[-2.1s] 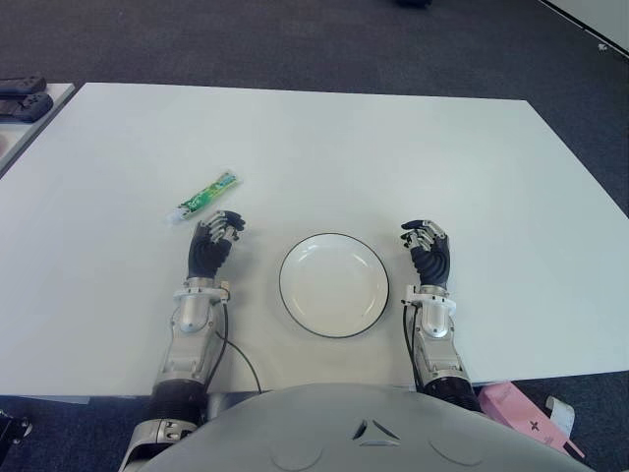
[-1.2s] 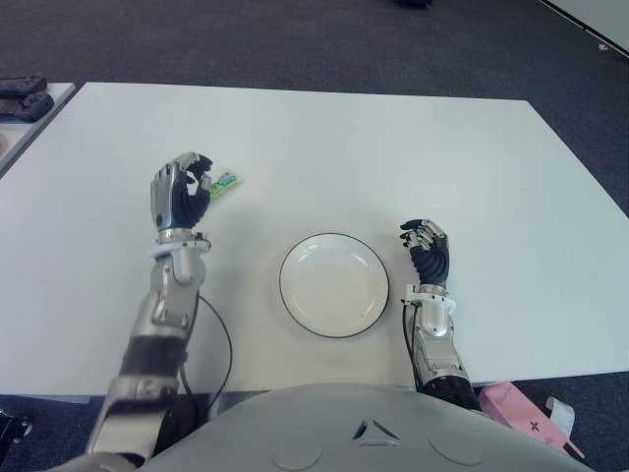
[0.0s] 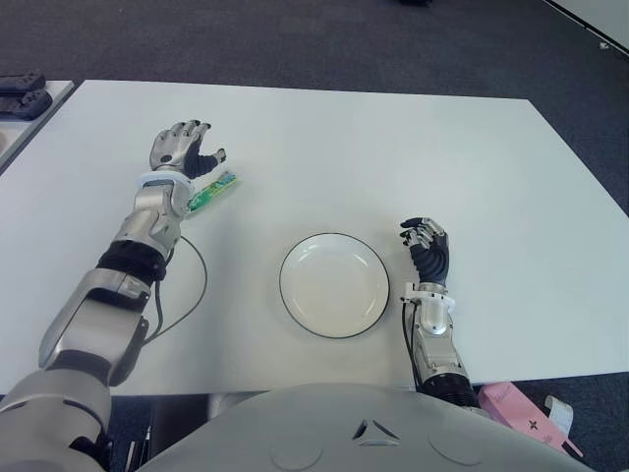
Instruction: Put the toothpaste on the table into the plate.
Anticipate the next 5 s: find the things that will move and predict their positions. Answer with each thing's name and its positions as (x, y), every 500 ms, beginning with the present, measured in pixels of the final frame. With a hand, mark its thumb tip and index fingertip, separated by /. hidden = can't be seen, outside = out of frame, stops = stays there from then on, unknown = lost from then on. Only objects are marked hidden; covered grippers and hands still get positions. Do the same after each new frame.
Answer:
green toothpaste tube: (204, 198) (205, 197) (206, 197) (208, 199) (208, 199) (207, 200) (206, 201) (204, 202) (202, 207) (204, 213) (204, 213)
left robot hand: (223, 150)/(210, 126) (225, 172)/(215, 149) (227, 191)/(219, 169) (229, 199)/(223, 181) (228, 201)/(223, 182) (229, 202)/(224, 183) (226, 201)/(223, 185) (218, 200)/(218, 187) stops

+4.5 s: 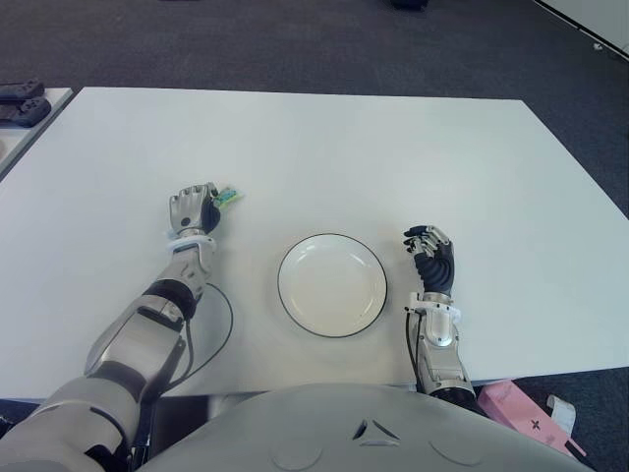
green toothpaste tube: (204, 213) (204, 213) (204, 213) (208, 215) (214, 217) (220, 219) stops
left robot hand: (214, 198)/(216, 191) (215, 197)/(217, 190) (215, 197)/(218, 190) (219, 199)/(218, 189) (224, 204)/(218, 188) (230, 209)/(217, 187) (229, 212)/(218, 189) (226, 213)/(219, 188) (229, 206)/(225, 175) (232, 198)/(230, 162) (235, 194)/(235, 153)

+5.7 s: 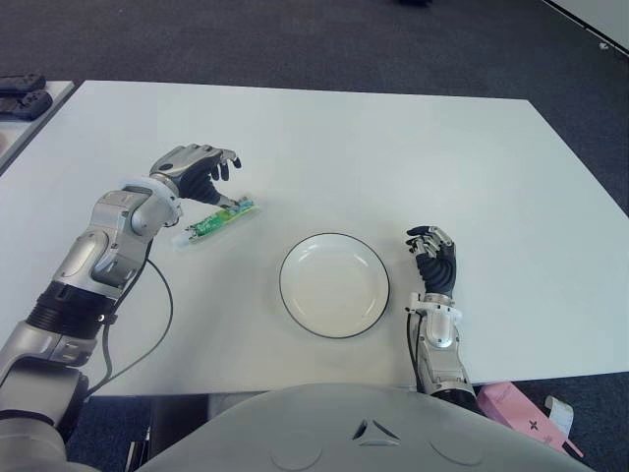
left robot hand: (239, 206)/(239, 165) (245, 216)/(240, 181) (243, 218)/(242, 186) (242, 218)/(239, 187) (241, 218)/(236, 189) (238, 219)/(233, 191) (238, 220)/(233, 191) (237, 221)/(232, 193) (236, 223)/(229, 198) (235, 226)/(228, 203) (233, 229)/(227, 206)

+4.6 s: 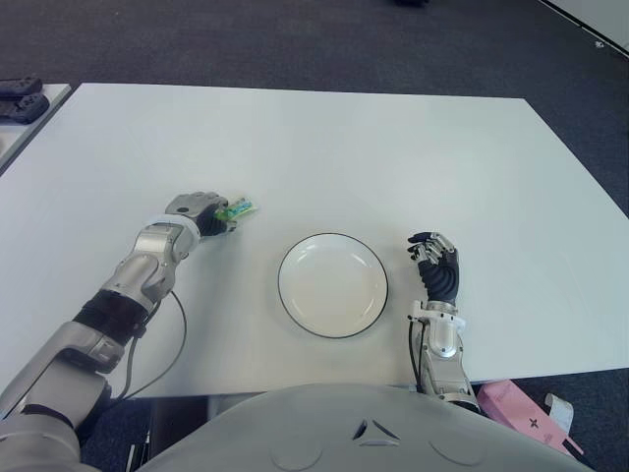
green toothpaste tube: (215, 221) (215, 221) (217, 225) (214, 232) (218, 237) stops
left robot hand: (235, 226)/(228, 204) (233, 229)/(227, 206) (227, 218)/(225, 209) (225, 215)/(228, 211) (227, 218)/(230, 215) (228, 219)/(232, 215) (229, 218)/(232, 214) (221, 202)/(220, 193) (219, 196)/(209, 162) (222, 203)/(218, 173) (225, 211)/(225, 187)

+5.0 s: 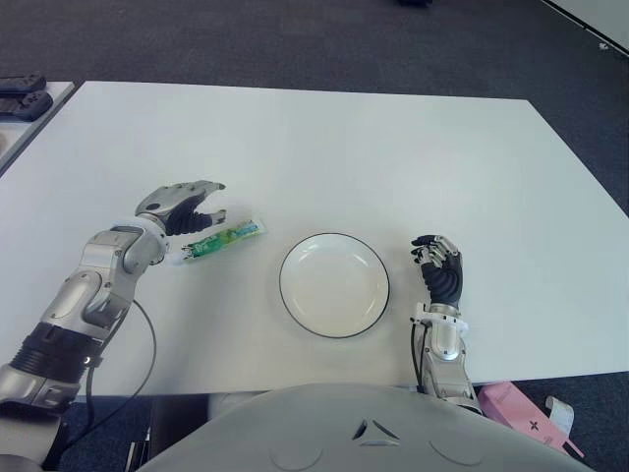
left robot hand: (225, 211)/(225, 187) (228, 235)/(231, 212) (232, 250)/(238, 225) (239, 240)/(241, 216) (246, 229)/(245, 207) (251, 224)/(247, 202) (250, 224)/(246, 204) (230, 237)/(235, 211) (212, 229)/(212, 188) (209, 202)/(203, 150) (209, 207)/(201, 148)

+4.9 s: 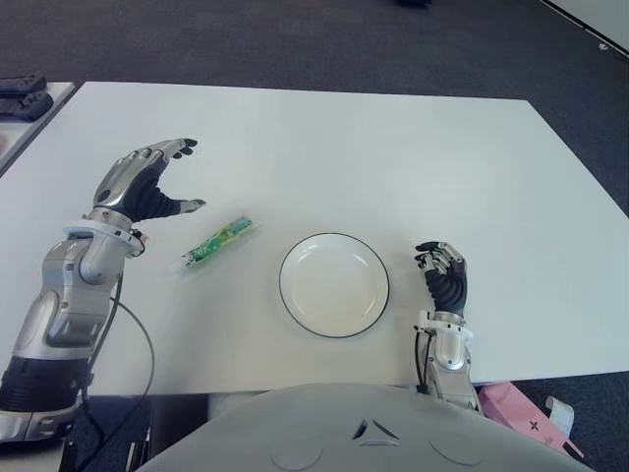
left robot hand: (205, 203)/(198, 143) (221, 226)/(213, 172) (224, 225)/(224, 187) (227, 235)/(228, 201) (230, 244)/(232, 214) (233, 251)/(235, 225) (235, 249)/(237, 222) (238, 246)/(239, 219) (241, 244)/(240, 215) stops

